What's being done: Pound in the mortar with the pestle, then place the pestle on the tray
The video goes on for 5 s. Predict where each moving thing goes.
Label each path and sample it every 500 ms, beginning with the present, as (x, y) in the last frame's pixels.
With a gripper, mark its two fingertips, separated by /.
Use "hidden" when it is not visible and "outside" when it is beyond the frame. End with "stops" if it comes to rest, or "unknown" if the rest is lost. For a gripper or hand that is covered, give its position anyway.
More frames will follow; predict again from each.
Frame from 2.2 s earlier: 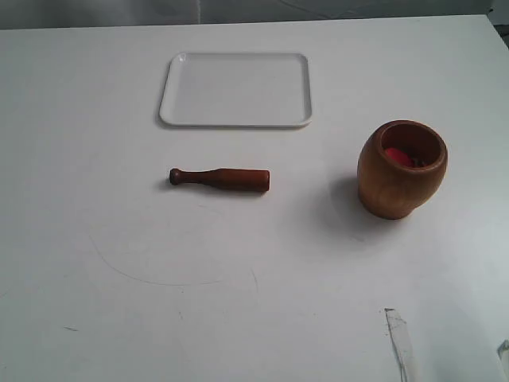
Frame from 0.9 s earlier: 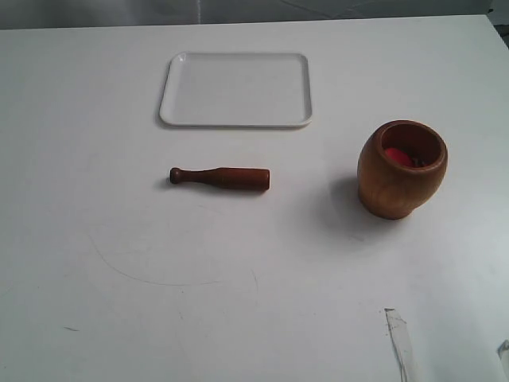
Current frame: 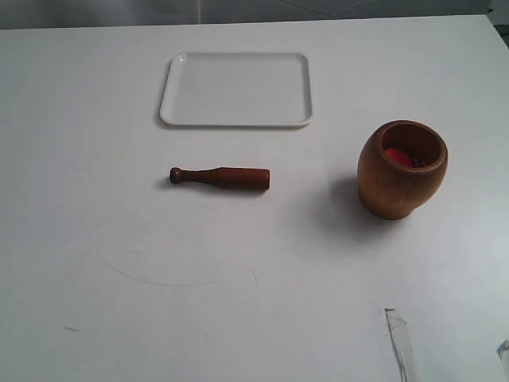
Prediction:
brown wooden pestle: (223, 178) (223, 177) (223, 177) (223, 177) (223, 177) (223, 176) (229, 120) (275, 15) (395, 41) (436, 78) (422, 106)
robot's right gripper: outside outside (227, 152)/(227, 152) (188, 160)/(194, 144) (195, 194)/(200, 161) (199, 194)/(201, 181) (169, 121)/(175, 106) outside outside (460, 30)/(484, 23) (405, 97)/(424, 92)

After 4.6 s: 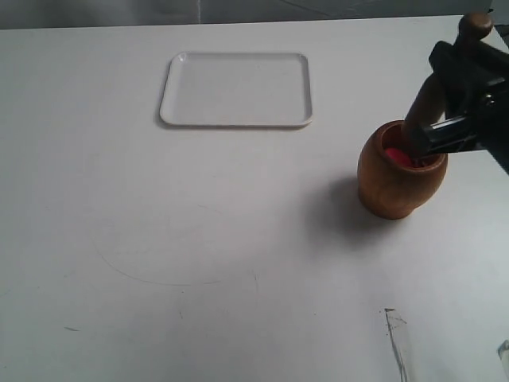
brown wooden pestle: (438, 86) (416, 114) (450, 66) (437, 82) (403, 123) (401, 123) (405, 113) (418, 90) (399, 125) (447, 12) (305, 2)
robot's right gripper: (441, 46)/(464, 39) (400, 101)/(419, 97) (459, 15)/(483, 11) (432, 44)/(455, 36) (397, 87)/(417, 81) (408, 67)/(429, 58) (410, 47)/(432, 39) outside (385, 102)/(403, 94) outside outside

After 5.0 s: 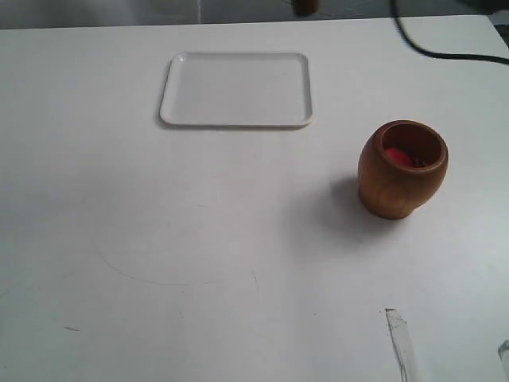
brown wooden pestle: (305, 2) (262, 76) (252, 96) (249, 99) stops
robot's right gripper: outside (245, 53)/(258, 47) (232, 75)/(256, 63) outside outside (473, 2)/(473, 2) outside outside outside outside outside

